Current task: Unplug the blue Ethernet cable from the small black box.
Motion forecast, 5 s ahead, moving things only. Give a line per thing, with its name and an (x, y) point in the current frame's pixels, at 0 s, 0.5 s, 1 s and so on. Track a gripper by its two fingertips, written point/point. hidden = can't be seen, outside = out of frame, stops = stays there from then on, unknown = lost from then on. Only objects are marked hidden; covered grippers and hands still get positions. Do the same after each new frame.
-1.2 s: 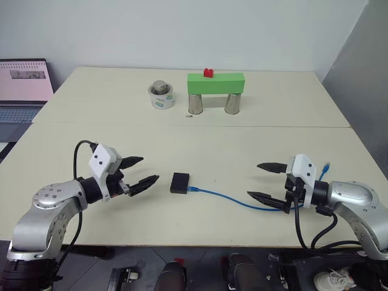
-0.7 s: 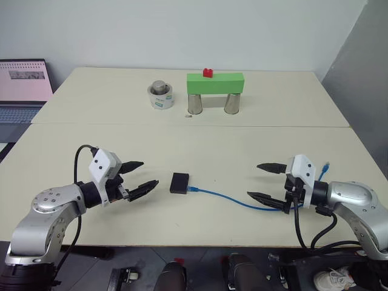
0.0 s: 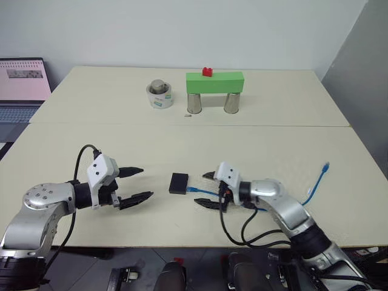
small black box: (179, 183) (179, 183) (189, 169) (189, 165) (187, 165) (189, 166) (195, 168) (201, 171) (202, 173) (202, 175) (198, 176)
blue Ethernet cable: (266, 198) (266, 198) (271, 192) (272, 187) (272, 184) (273, 184) (278, 185) (282, 188) (283, 189) (283, 190) (287, 192)
left gripper: (144, 170)/(154, 193) (145, 179)/(152, 204) (157, 173)/(164, 192) (173, 169)/(178, 181) (189, 166)/(192, 172) (191, 167)/(193, 172) (197, 169)/(198, 174) (202, 172)/(203, 178) (203, 174)/(203, 179) (203, 176)/(203, 182) (199, 178)/(199, 183)
right gripper: (202, 176)/(193, 199) (196, 182)/(192, 193) (204, 172)/(203, 177) (206, 167)/(207, 172) (207, 164)/(208, 170) (209, 164)/(211, 175) (214, 164)/(213, 182) (215, 168)/(211, 185) (215, 173)/(211, 189) (215, 177)/(213, 186) (220, 182)/(218, 186)

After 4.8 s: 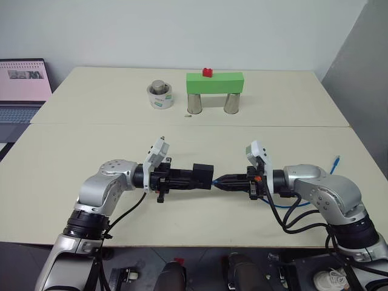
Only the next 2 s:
small black box: (202, 176) (190, 176) (188, 173) (171, 157) (154, 141)
blue Ethernet cable: (284, 190) (291, 195) (313, 176) (320, 177) (327, 179)
left gripper: (203, 178)/(203, 184) (192, 176)/(192, 182) (190, 173)/(190, 179) (171, 157)/(174, 161) (152, 141)/(157, 144)
right gripper: (215, 180)/(213, 184) (226, 186)/(225, 190) (265, 138)/(264, 141) (244, 144)/(239, 155) (222, 150)/(215, 168)

